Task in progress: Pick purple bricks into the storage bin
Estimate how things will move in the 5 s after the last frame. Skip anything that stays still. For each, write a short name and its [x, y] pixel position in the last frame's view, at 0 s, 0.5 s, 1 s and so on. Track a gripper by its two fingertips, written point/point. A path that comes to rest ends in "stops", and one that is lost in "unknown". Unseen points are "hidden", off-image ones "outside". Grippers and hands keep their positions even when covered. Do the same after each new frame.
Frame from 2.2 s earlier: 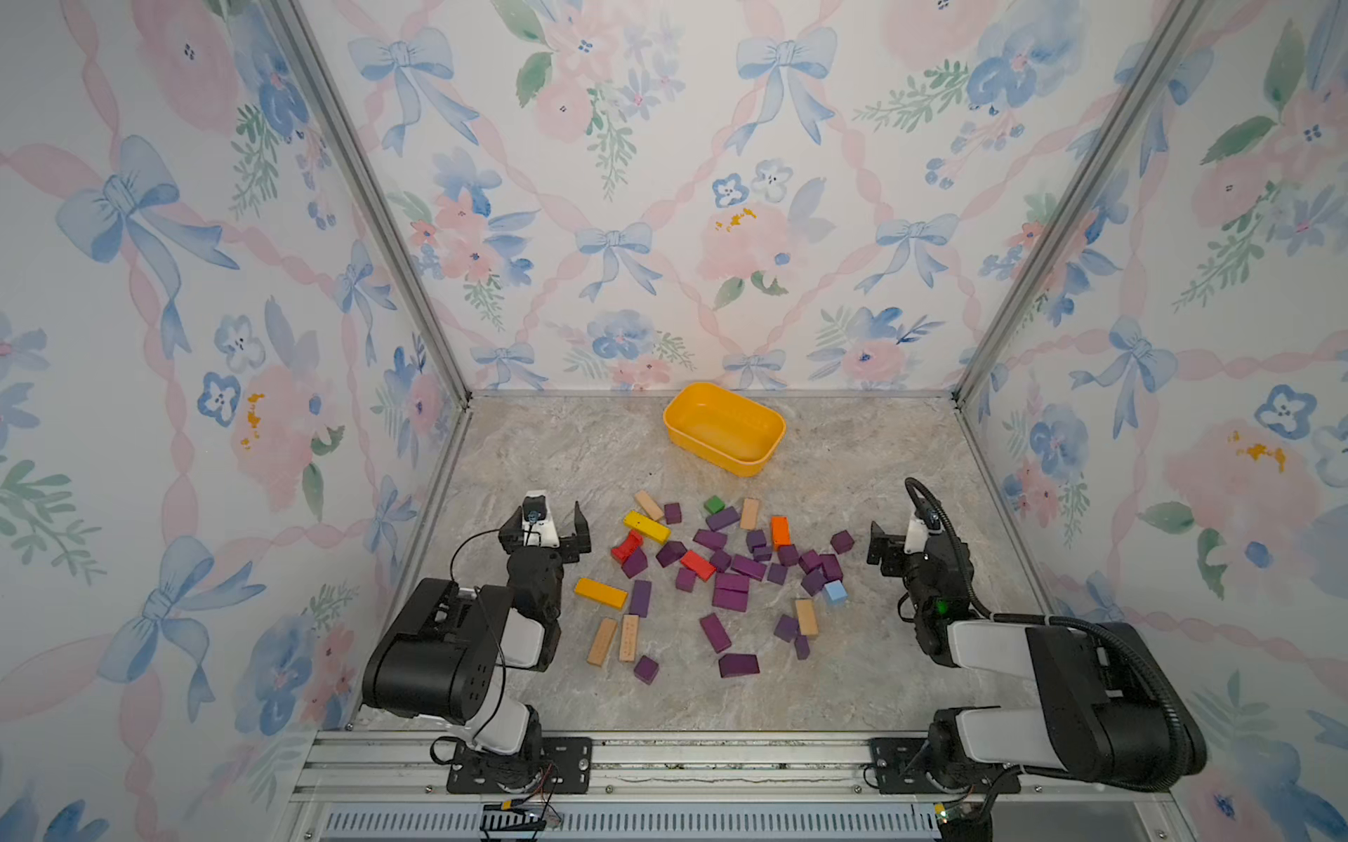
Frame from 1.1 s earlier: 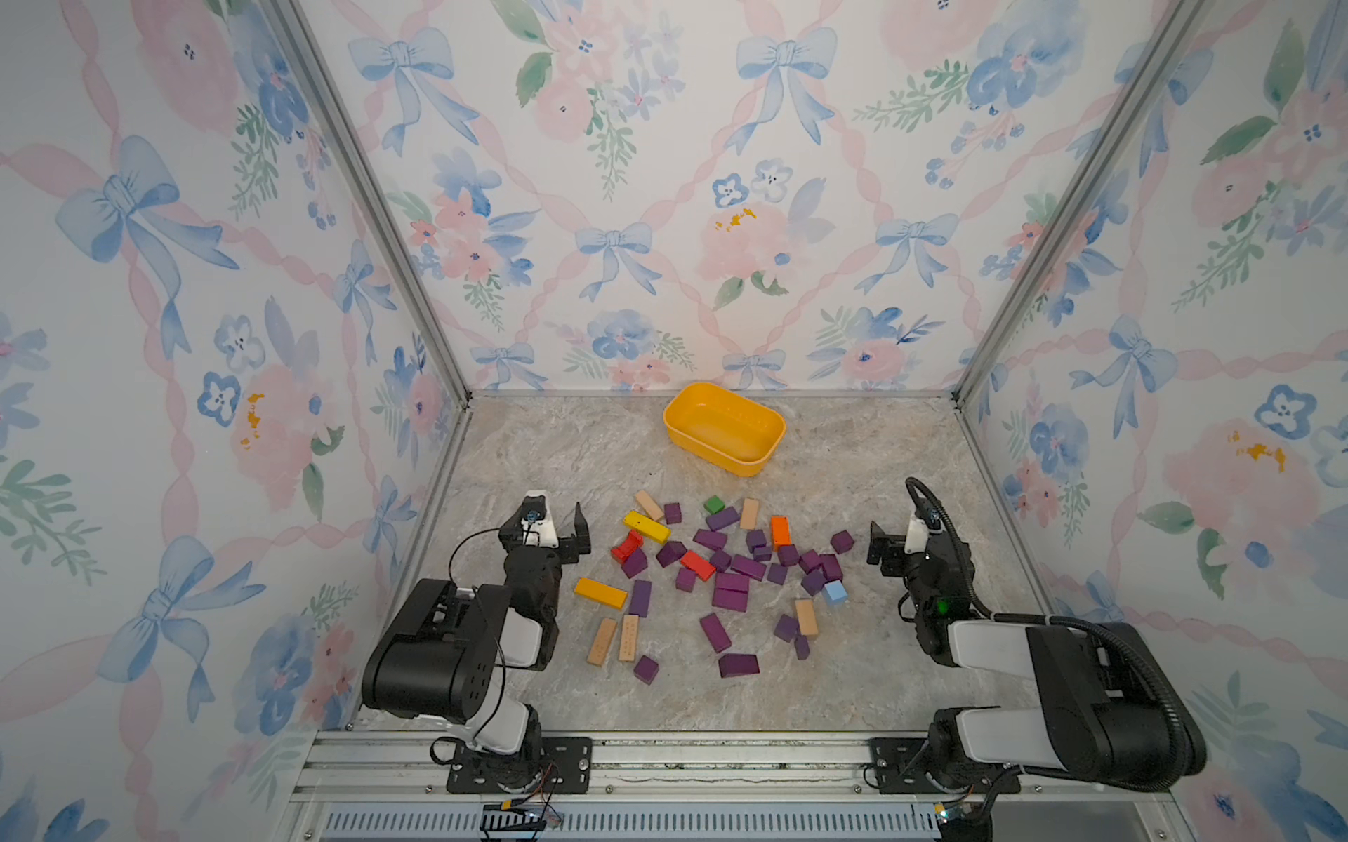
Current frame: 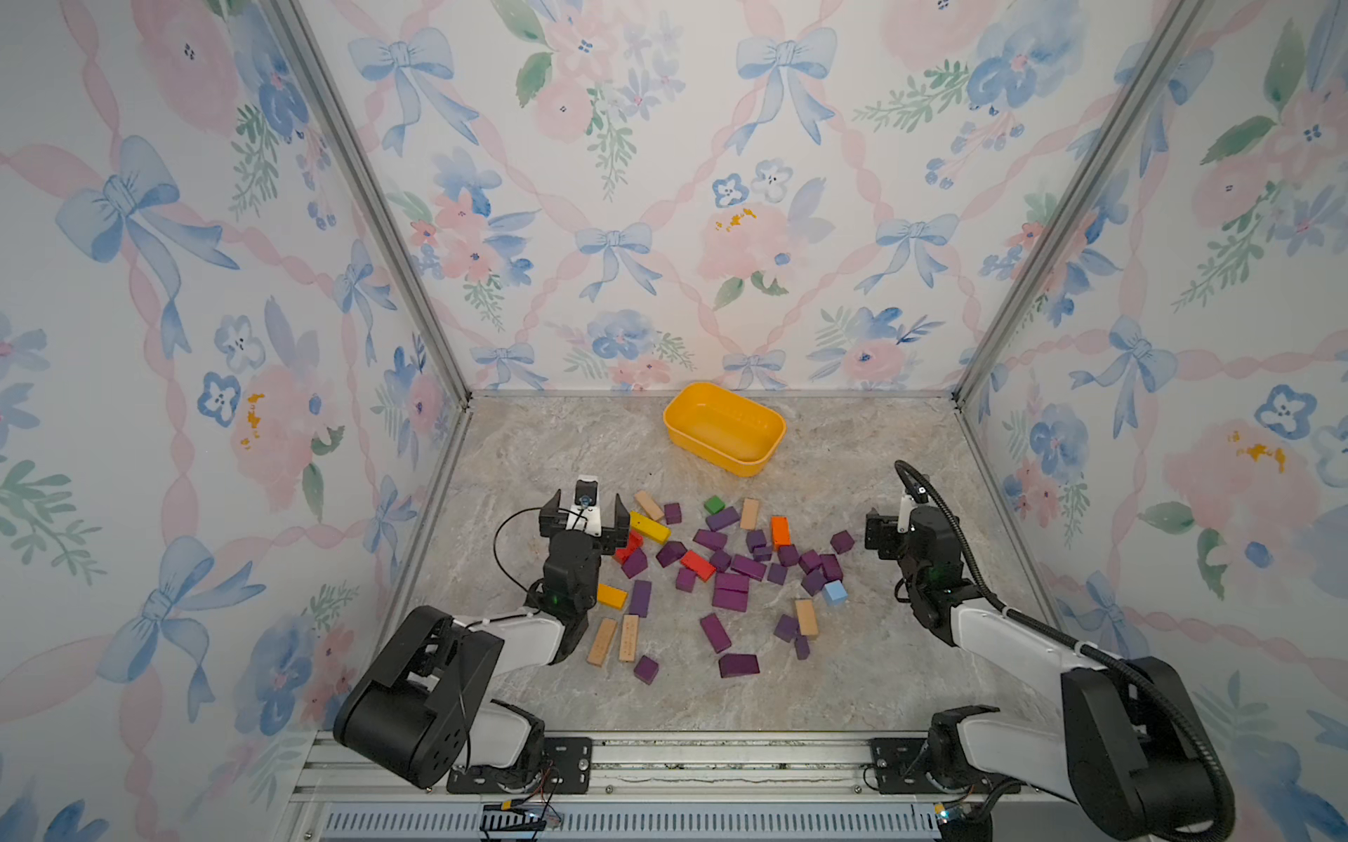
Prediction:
robot's left gripper: [562, 492]/[617, 497] [605, 490]/[661, 500] [678, 529]/[726, 557] [688, 533]/[736, 565] [687, 537]/[734, 568] [687, 538]/[734, 569] [687, 538]/[735, 570] [688, 539]/[735, 570] [689, 542]/[735, 573] [682, 539]/[730, 568] [653, 532]/[704, 552]
robot's right gripper: [874, 511]/[930, 512] [856, 501]/[910, 501] [844, 530]/[881, 531] [841, 533]/[875, 536] [838, 538]/[871, 543] [836, 540]/[867, 543] [832, 535]/[858, 537] [835, 540]/[851, 542] [838, 531]/[853, 532] [810, 456]/[824, 458] [760, 416]/[774, 417]

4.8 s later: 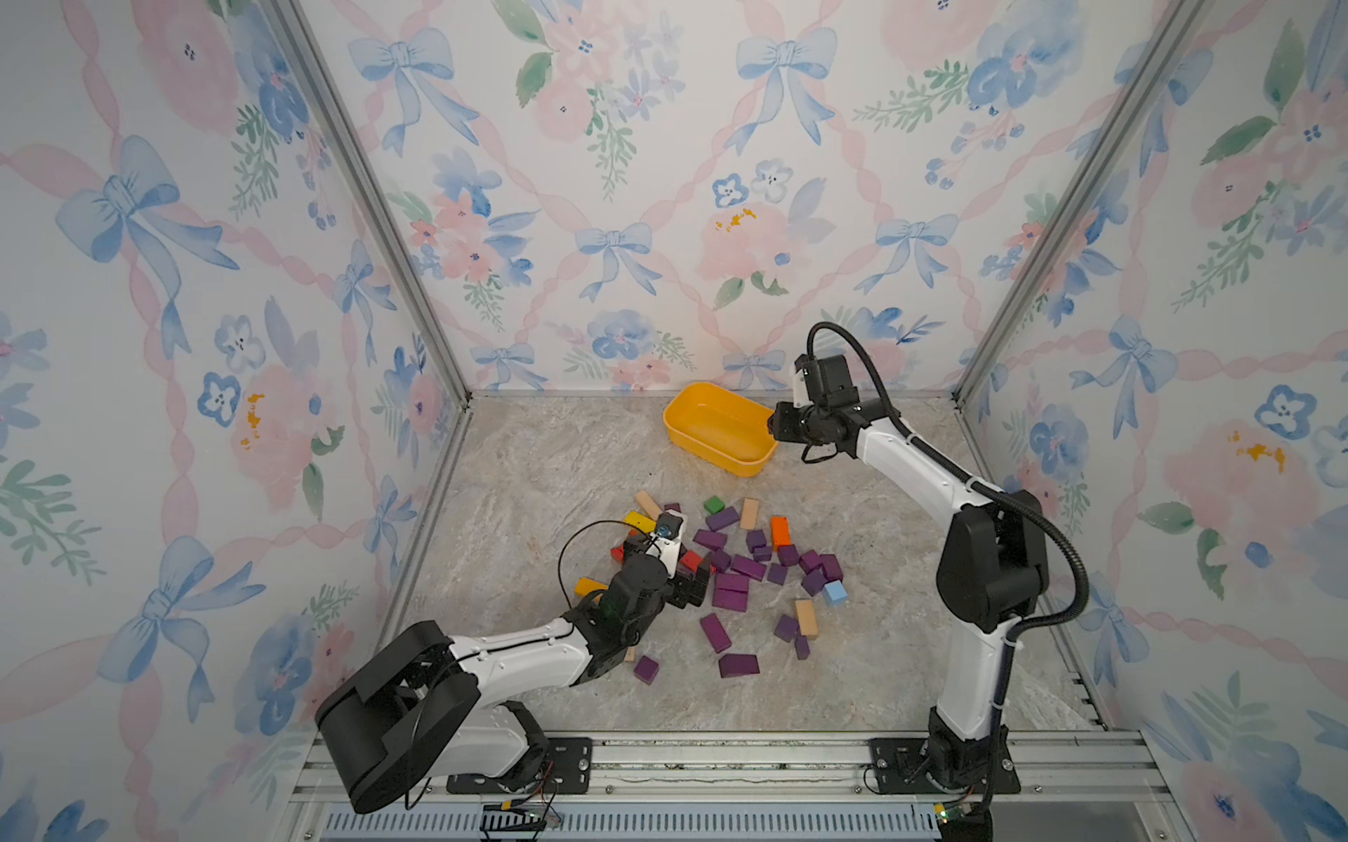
robot's left gripper: [660, 534]/[710, 556] [653, 532]/[704, 551] [652, 532]/[703, 551] [645, 533]/[695, 548] [652, 521]/[697, 530] [668, 516]/[702, 520] [661, 519]/[688, 519] [661, 512]/[685, 511] [669, 513]/[685, 513] [669, 507]/[684, 507] [687, 450]/[702, 451]
robot's right gripper: [771, 422]/[785, 423] [749, 420]/[774, 423] [767, 444]/[790, 447] [819, 479]/[853, 479] [857, 527]/[909, 530] [865, 531]/[916, 534] [865, 535]/[915, 542] [869, 540]/[919, 550] stops

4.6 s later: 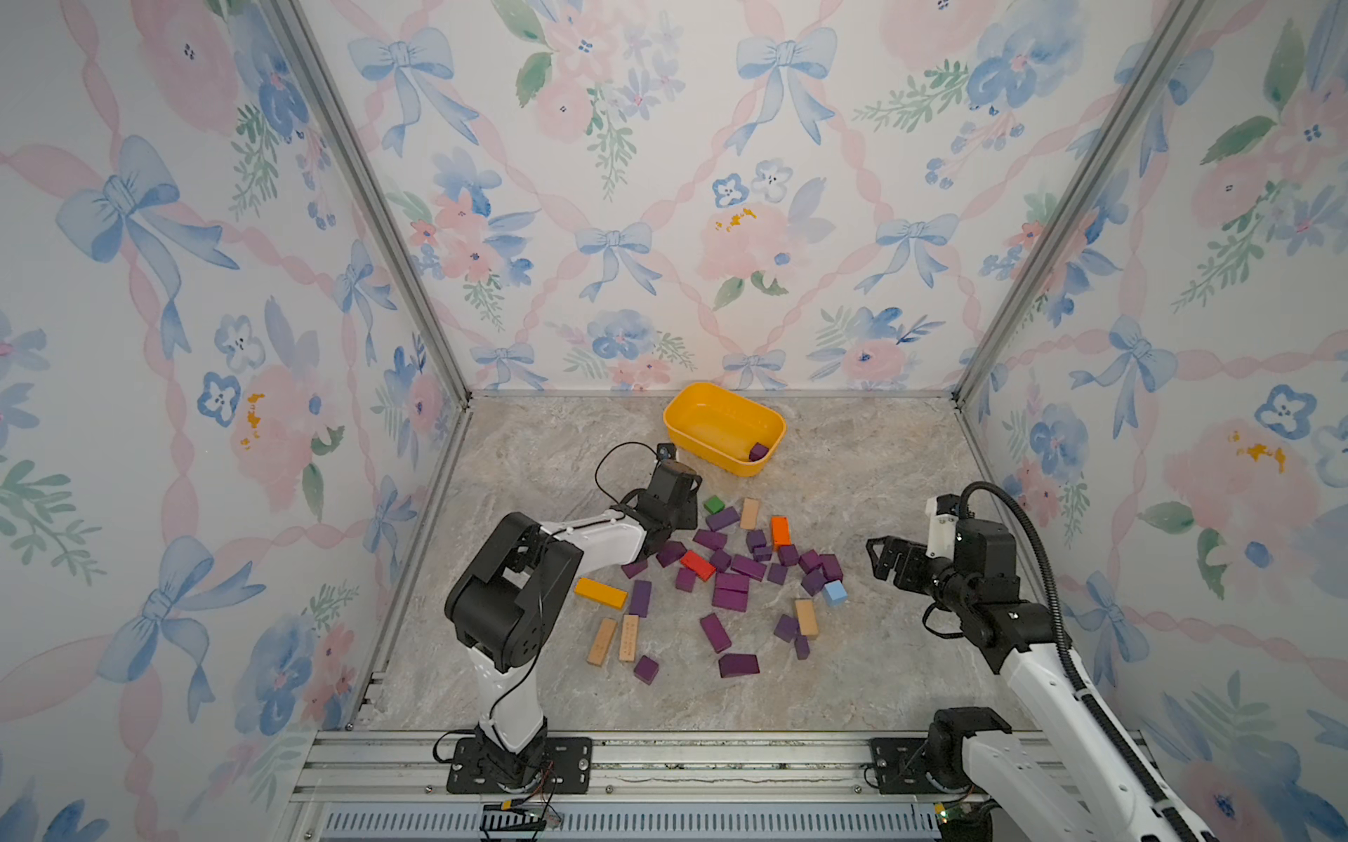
robot's left gripper: [670, 499]/[685, 499] [692, 439]/[708, 440] [704, 412]/[722, 415] [685, 410]/[728, 417] [666, 452]/[716, 462] [647, 530]/[694, 552] [667, 541]/[710, 577] stops
robot's right gripper: [870, 543]/[919, 555] [870, 547]/[919, 559] [870, 548]/[917, 561] [870, 550]/[917, 564] [853, 557]/[900, 563] [815, 603]/[853, 590] [804, 633]/[830, 622] [801, 643]/[819, 637] [800, 648]/[816, 644] stops

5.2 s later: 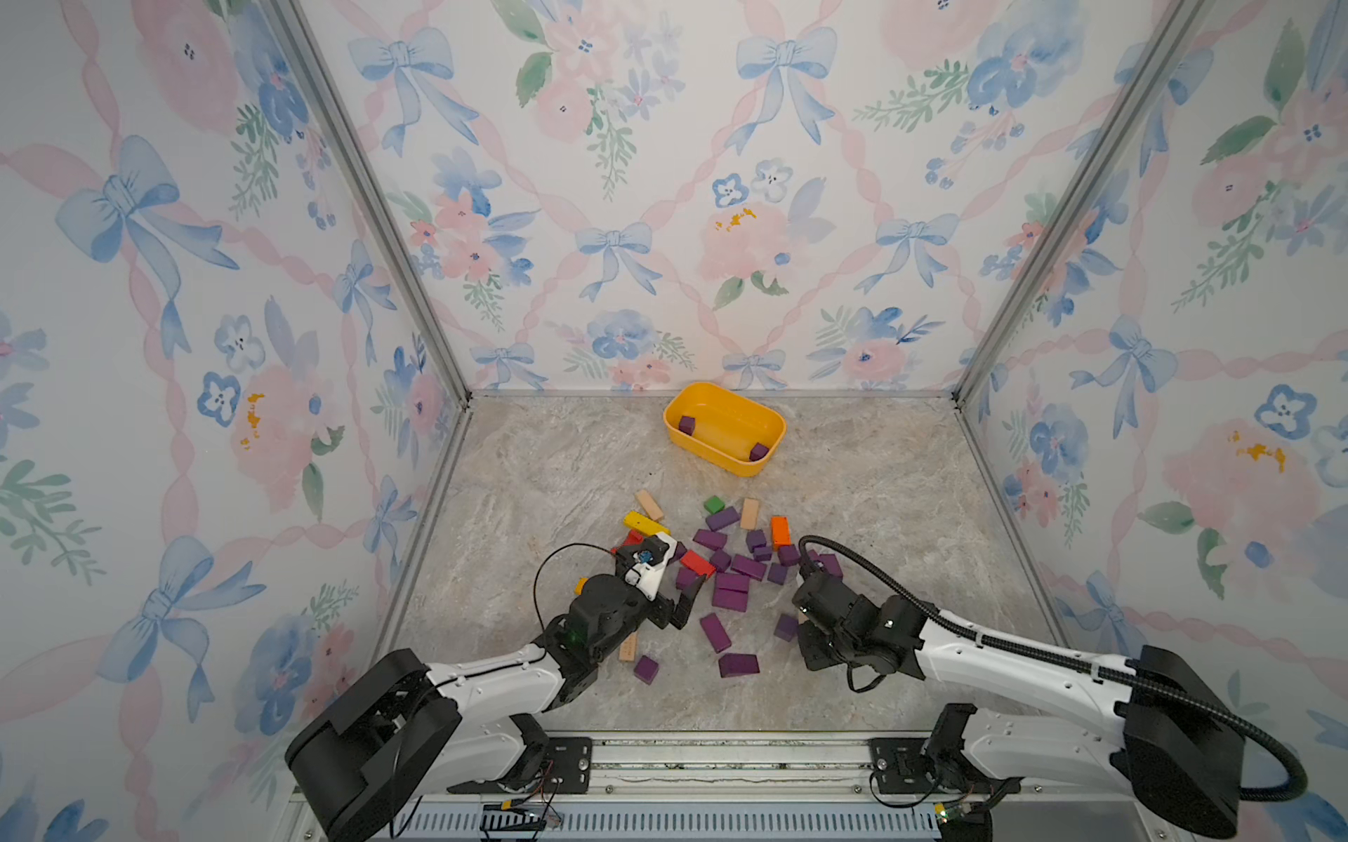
robot's left gripper: [660, 544]/[704, 577] [657, 545]/[702, 576] [652, 543]/[698, 572] [643, 537]/[691, 564] [634, 539]/[684, 561] [643, 533]/[691, 555] [639, 541]/[690, 554] [640, 599]/[684, 607] [637, 634]/[674, 641] [637, 647]/[672, 654] [636, 654]/[667, 660]
robot's right gripper: [805, 641]/[812, 639] [811, 577]/[818, 576] [780, 486]/[787, 486] [755, 445]/[763, 446] [757, 443]/[794, 445] [801, 482]/[852, 479] [823, 505]/[870, 503] [826, 515]/[873, 513] stops

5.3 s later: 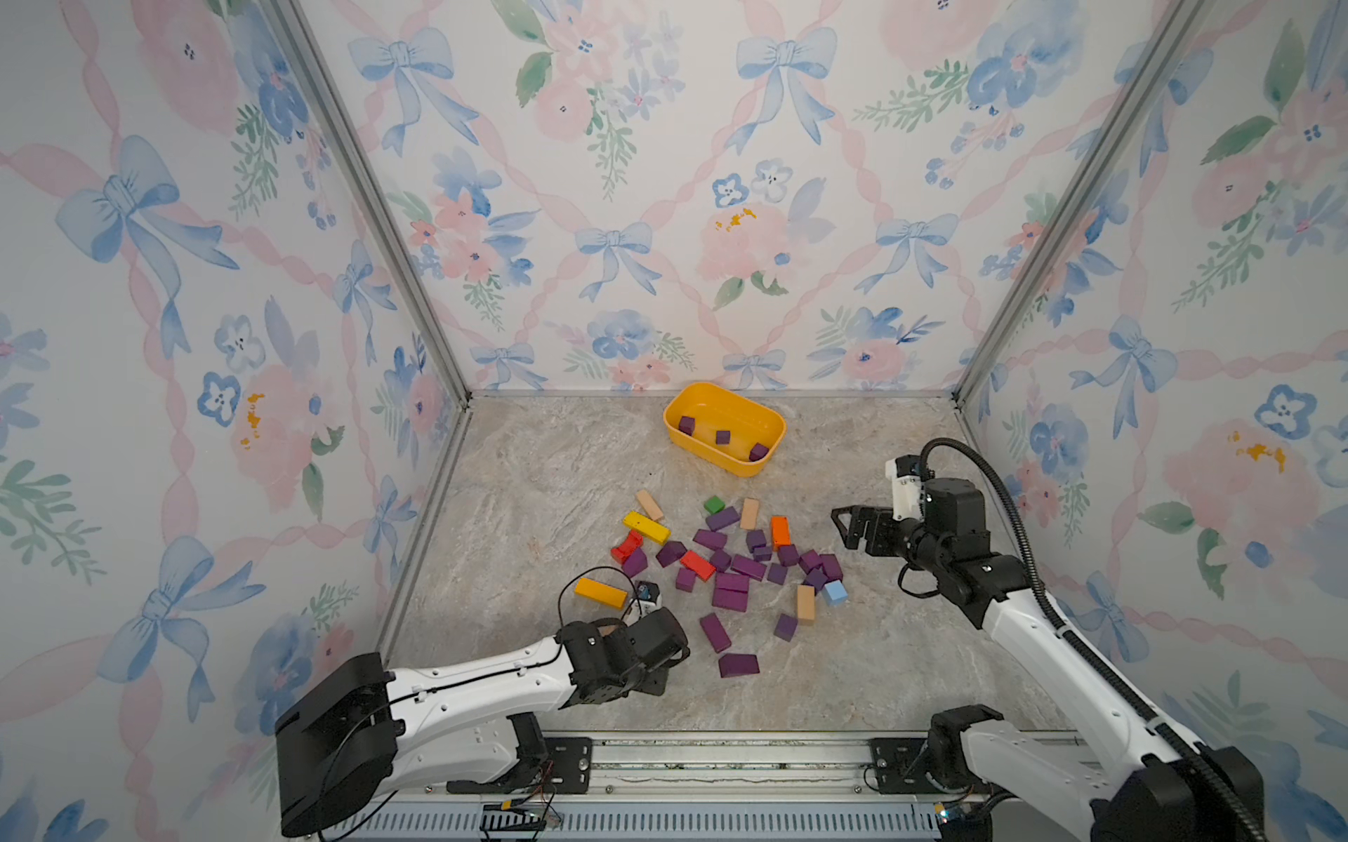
robot's left gripper: [636, 658]/[663, 664] [639, 662]/[657, 666] [668, 627]/[684, 632] [683, 571]/[699, 577] [703, 505]/[719, 510] [721, 446]/[735, 450] [716, 392]/[731, 396] [693, 385]/[737, 397] [719, 396]/[766, 417] [665, 457]/[718, 478] [625, 499]/[682, 513]
robot's right gripper: [835, 513]/[882, 515] [841, 513]/[887, 519] [839, 520]/[884, 525] [844, 520]/[889, 527] [849, 521]/[894, 530] [847, 525]/[891, 535] [847, 526]/[891, 537] [849, 527]/[892, 537] [834, 529]/[872, 538] [837, 526]/[875, 534] [806, 551]/[850, 546]

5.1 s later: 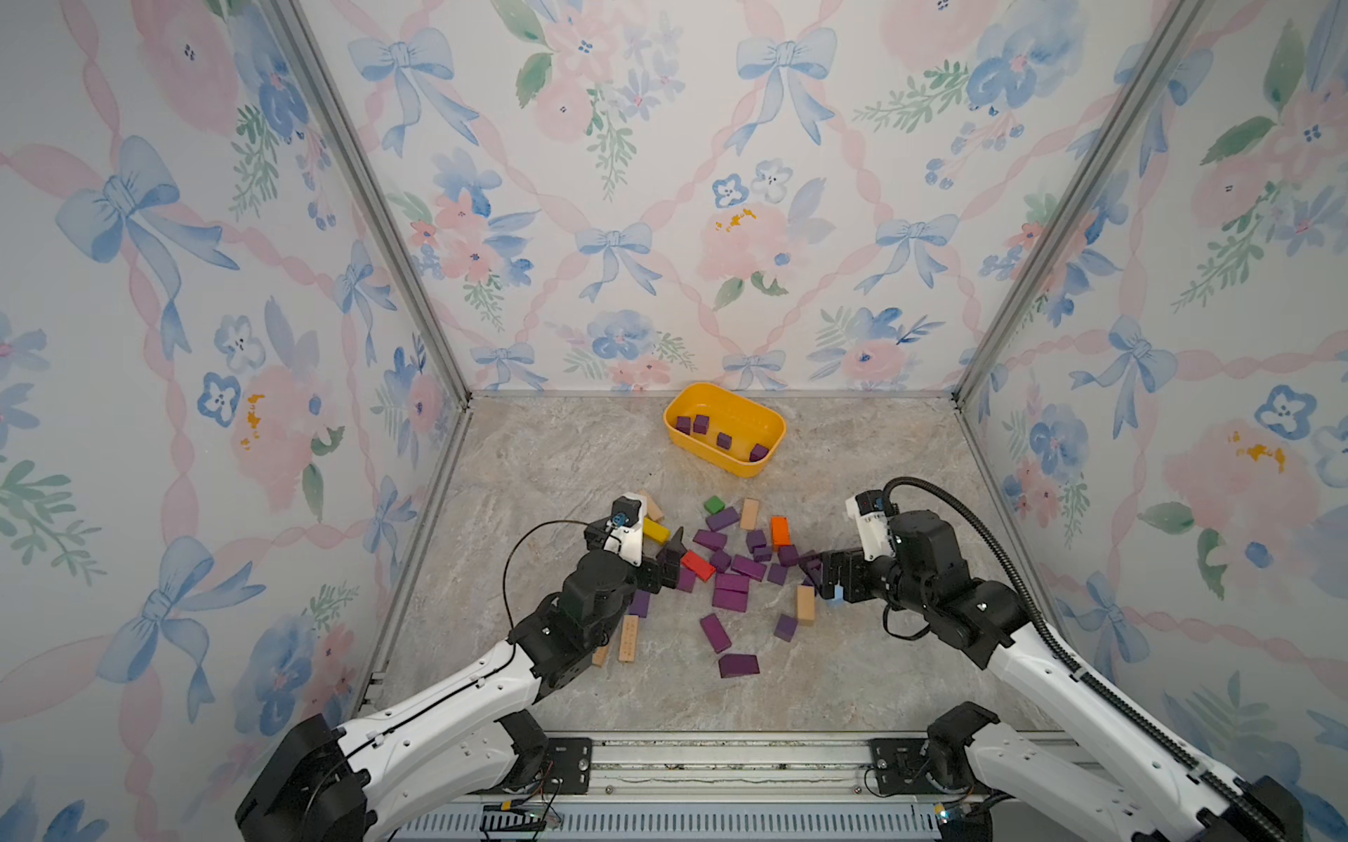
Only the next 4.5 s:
robot's left gripper: [625, 512]/[681, 529] [662, 563]/[709, 597] [644, 574]/[692, 606] stops
robot's right gripper: [802, 561]/[847, 554] [788, 610]/[829, 604] [774, 615]/[812, 617] [771, 619]/[804, 624] [770, 625]/[798, 630] [761, 621]/[781, 623] [761, 618]/[778, 619] [759, 612]/[777, 611] [764, 614]/[780, 614] [762, 570]/[778, 570]

